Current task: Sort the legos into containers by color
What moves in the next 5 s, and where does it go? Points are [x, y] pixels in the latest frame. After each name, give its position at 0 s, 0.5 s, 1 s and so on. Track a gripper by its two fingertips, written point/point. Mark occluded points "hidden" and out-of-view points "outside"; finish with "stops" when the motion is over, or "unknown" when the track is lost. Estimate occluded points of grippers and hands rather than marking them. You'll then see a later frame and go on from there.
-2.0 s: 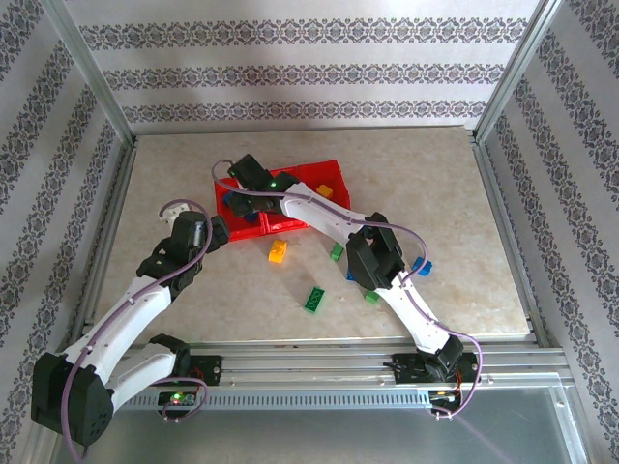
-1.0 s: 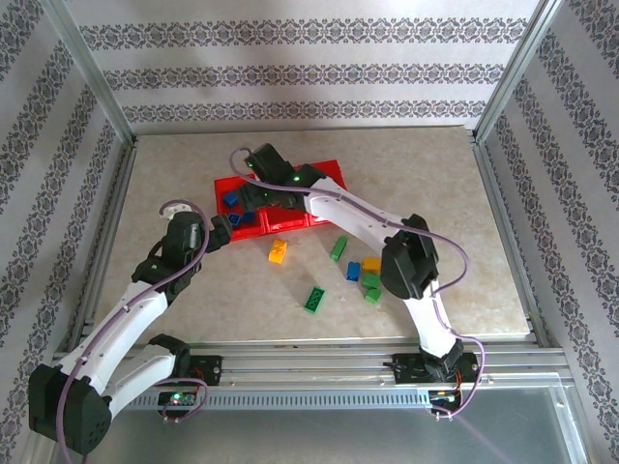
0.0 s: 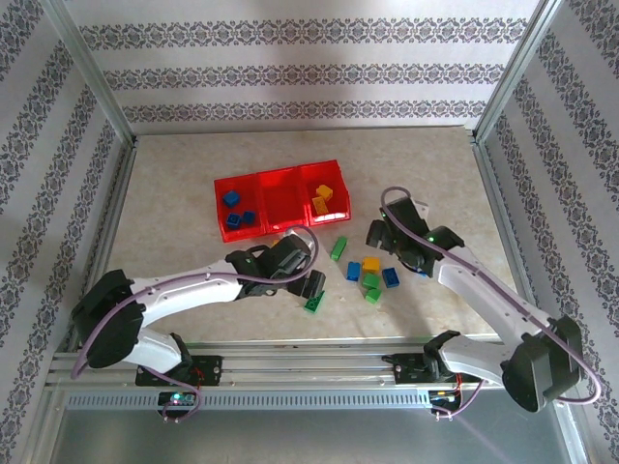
dark green long brick: [314, 300] hidden hidden hidden hidden hidden hidden [281, 203] hidden [281, 203] [281, 203]
robot's left gripper: [290, 269]/[318, 281] [300, 290]/[324, 304] [305, 295]/[324, 307] [307, 299]/[316, 304] [308, 265]/[317, 270] [290, 201]/[299, 202] [279, 192]/[288, 192] [279, 197]/[291, 198] [276, 198]/[292, 199] [299, 213]/[318, 217] [329, 237]/[347, 243]
robot's right gripper: [378, 234]/[413, 245] [392, 248]/[426, 262] [393, 249]/[427, 263] [391, 251]/[425, 265] [389, 252]/[422, 267] [389, 252]/[422, 267] [389, 252]/[422, 267] stops

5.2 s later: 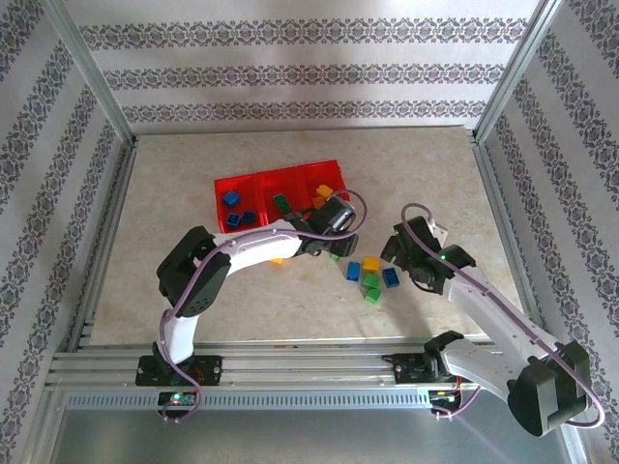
green long brick: [339, 248] [339, 248] [339, 248] hidden hidden hidden hidden hidden hidden [275, 212] [275, 212]
robot's left gripper: [332, 236]/[350, 243] [331, 240]/[350, 248] [329, 244]/[347, 252] [331, 247]/[342, 253] [331, 248]/[338, 251] [315, 245]/[321, 248] [286, 215]/[293, 216] [276, 191]/[284, 192] [271, 191]/[284, 192] [266, 193]/[286, 194] [247, 198]/[281, 197]
robot's right gripper: [394, 250]/[427, 268] [394, 251]/[427, 268] [395, 252]/[427, 269] [395, 253]/[427, 270] [394, 253]/[427, 270] [394, 252]/[426, 269] [389, 252]/[421, 268] [374, 252]/[407, 265] [364, 254]/[393, 263] [361, 254]/[386, 262] [366, 258]/[385, 264]

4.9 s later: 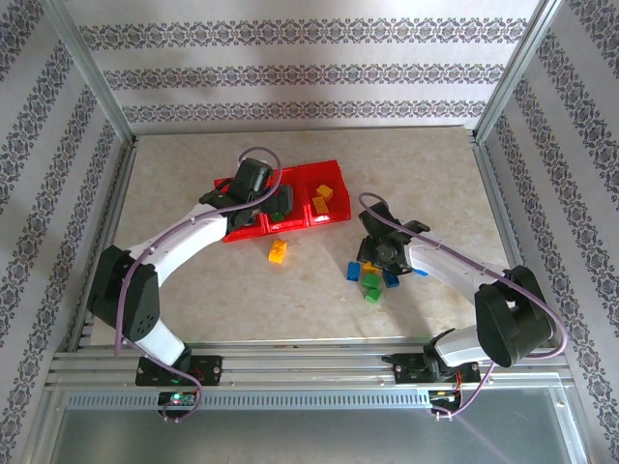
yellow square brick: [370, 265] [370, 265] [372, 264] [373, 263] [374, 263] hidden hidden [336, 202] stops
dark blue rectangular brick: [391, 277] [391, 277] [393, 288] [396, 299] [398, 307] stops
robot's left gripper: [250, 196]/[284, 195] [243, 203]/[277, 202] [243, 205]/[277, 203] [243, 205]/[277, 203] [240, 205]/[274, 203] [233, 210]/[267, 207] [233, 217]/[267, 214] [238, 223]/[271, 221] [270, 230]/[301, 236] [319, 255]/[345, 268] [332, 267]/[353, 281]
robot's right gripper: [366, 256]/[386, 263] [365, 263]/[383, 268] [361, 261]/[380, 267] [363, 263]/[379, 268] [369, 259]/[381, 263] [344, 216]/[356, 218] [322, 198]/[333, 198] [319, 193]/[338, 194] [328, 188]/[350, 190] [363, 223]/[397, 232] [385, 245]/[419, 259]

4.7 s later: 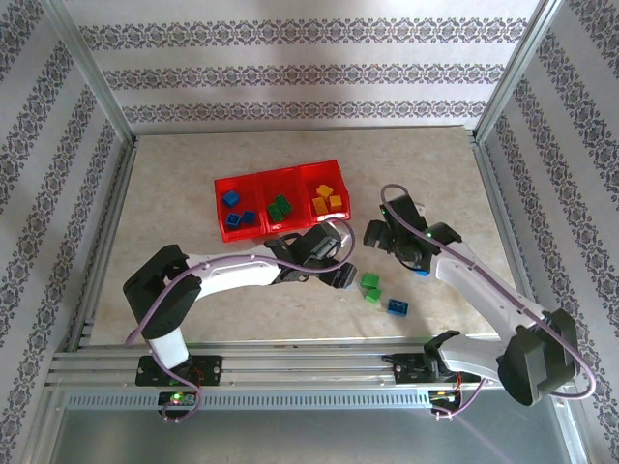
robot's left gripper: [327, 260]/[350, 274] [334, 271]/[354, 285] [333, 274]/[347, 285] [334, 274]/[342, 280] [327, 265]/[336, 270] [279, 217]/[289, 220] [235, 200]/[245, 199] [234, 199]/[243, 199] [232, 201]/[246, 200] [227, 192]/[248, 191] [236, 217]/[266, 217]
robot's right gripper: [375, 235]/[409, 246] [388, 247]/[421, 262] [391, 247]/[424, 262] stops

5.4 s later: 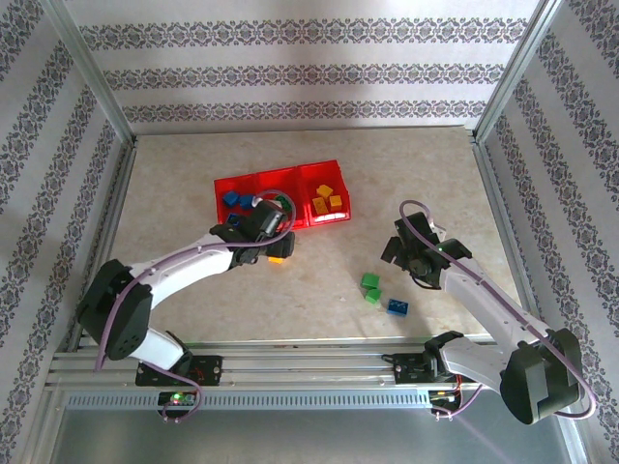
yellow rounded brick: [278, 251] hidden hidden hidden hidden hidden hidden [315, 190] hidden [313, 190] [313, 190]
robot's left gripper: [258, 236]/[286, 241] [264, 251]/[287, 256] [267, 252]/[284, 257] [275, 252]/[285, 254] [298, 221]/[309, 223] [321, 185]/[331, 188] [311, 181]/[323, 184] [312, 181]/[326, 184] [313, 204]/[343, 212] [341, 248]/[370, 265] [356, 259]/[383, 279]
robot's right gripper: [394, 254]/[427, 270] [396, 253]/[429, 270] [396, 253]/[428, 270] [396, 254]/[428, 271] [396, 256]/[428, 273] [398, 253]/[430, 271] [400, 254]/[432, 272] [401, 254]/[433, 272] [403, 253]/[435, 272] [420, 256]/[450, 278] [430, 260]/[459, 283]

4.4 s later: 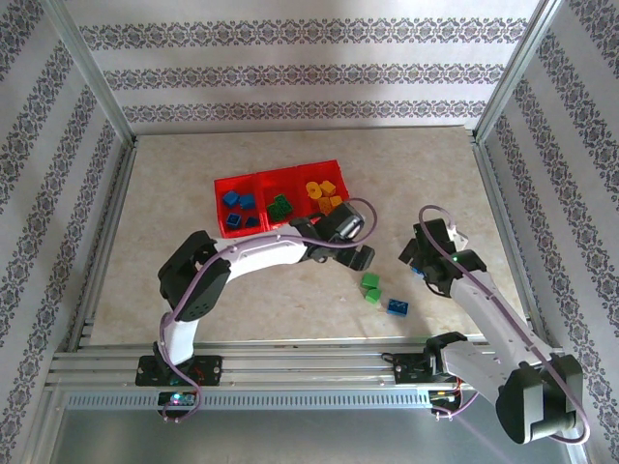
robot's left gripper: [336, 242]/[365, 257] [353, 257]/[380, 277] [354, 263]/[380, 283] [352, 262]/[376, 280] [349, 270]/[365, 282] [349, 271]/[363, 281] [348, 268]/[359, 276] [314, 228]/[327, 233] [276, 193]/[290, 196] stops
robot's right gripper: [414, 254]/[445, 275] [430, 260]/[459, 283] [429, 260]/[459, 283] [428, 263]/[457, 286] [428, 263]/[457, 286] [427, 263]/[456, 286] [427, 263]/[456, 286] [427, 260]/[456, 283] [425, 261]/[454, 284] [421, 261]/[449, 284] [417, 264]/[444, 284]

